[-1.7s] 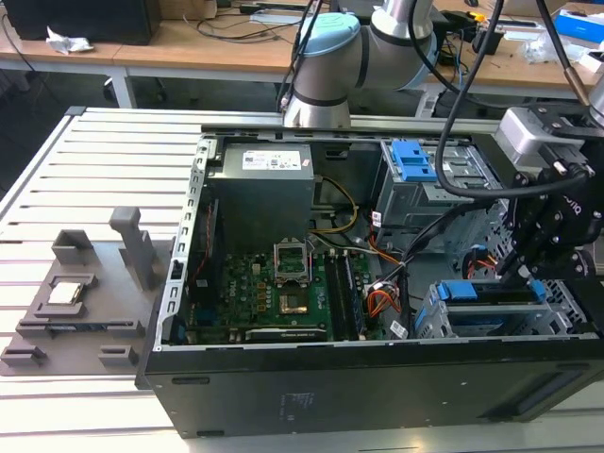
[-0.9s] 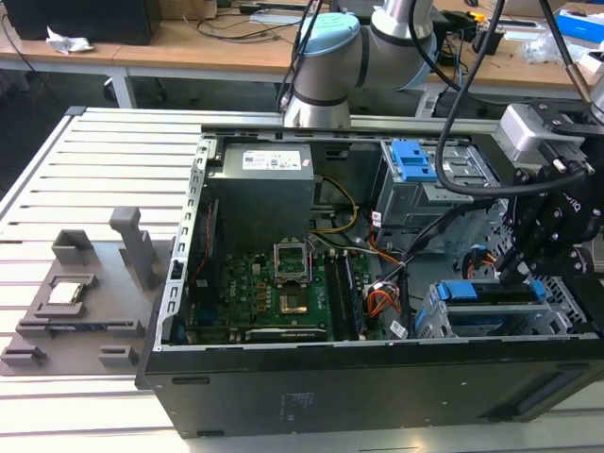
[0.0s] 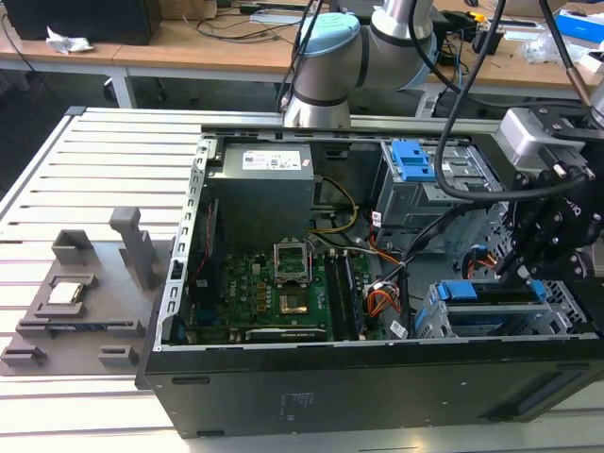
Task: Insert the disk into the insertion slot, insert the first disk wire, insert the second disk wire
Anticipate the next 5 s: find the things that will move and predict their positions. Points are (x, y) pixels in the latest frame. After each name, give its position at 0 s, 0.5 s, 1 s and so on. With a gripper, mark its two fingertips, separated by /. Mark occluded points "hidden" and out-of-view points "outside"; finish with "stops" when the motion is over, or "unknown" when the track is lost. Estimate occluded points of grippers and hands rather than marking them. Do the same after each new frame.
gripper: (512, 270)/(514, 275) (511, 272)/(513, 277) (511, 272)/(513, 277) (511, 272)/(513, 277) (510, 272)/(513, 277) (511, 272)/(514, 277) (511, 274)/(513, 279) (510, 275)/(512, 280) (508, 272)/(514, 283) (517, 259)/(524, 270) (528, 246)/(528, 247)

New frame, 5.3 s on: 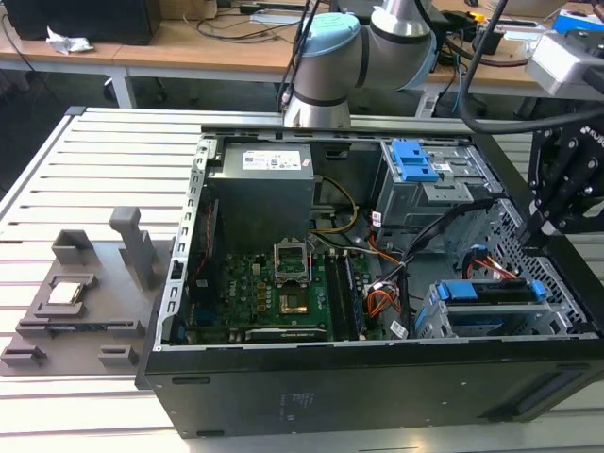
gripper: (533, 235)/(534, 236) (535, 233)/(535, 234) (535, 233)/(535, 234) (535, 233)/(536, 233) (530, 225)/(541, 241) (504, 231)/(513, 247) (485, 230)/(493, 245) (477, 234)/(485, 249) (474, 240)/(482, 254) (471, 243)/(480, 257) (478, 255)/(488, 268)

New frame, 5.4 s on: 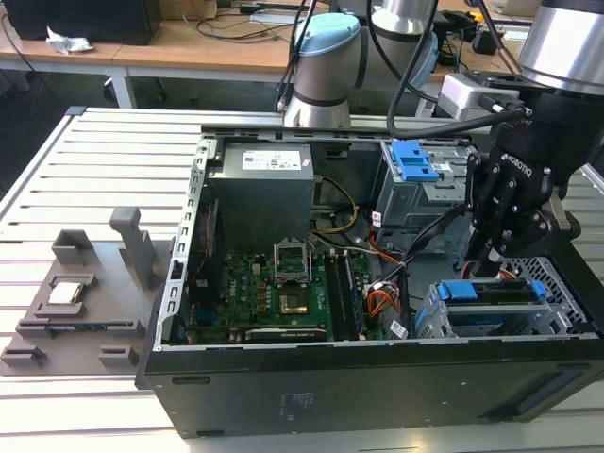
gripper: (479, 256)/(489, 269) (479, 256)/(489, 269) (482, 261)/(485, 264) (485, 267)/(487, 270) (481, 264)/(483, 268) (486, 273)/(488, 276) (487, 266)/(489, 270) (490, 273)/(491, 276) (491, 274)/(493, 277) stops

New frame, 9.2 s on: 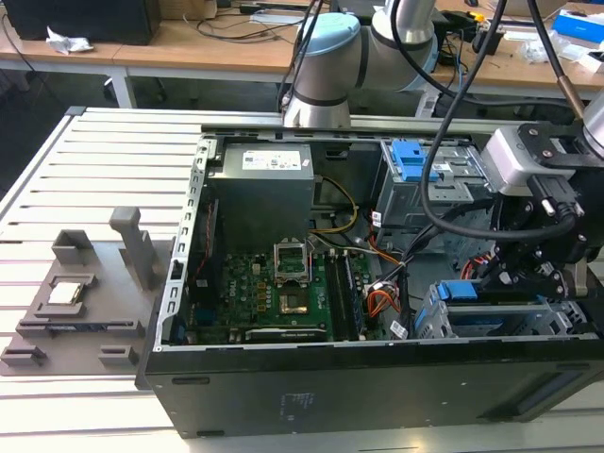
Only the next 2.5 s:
gripper: (495, 275)/(497, 279) (494, 273)/(496, 277) (493, 276)/(494, 280) (492, 276)/(495, 281) (495, 262)/(499, 272) (501, 250)/(502, 251)

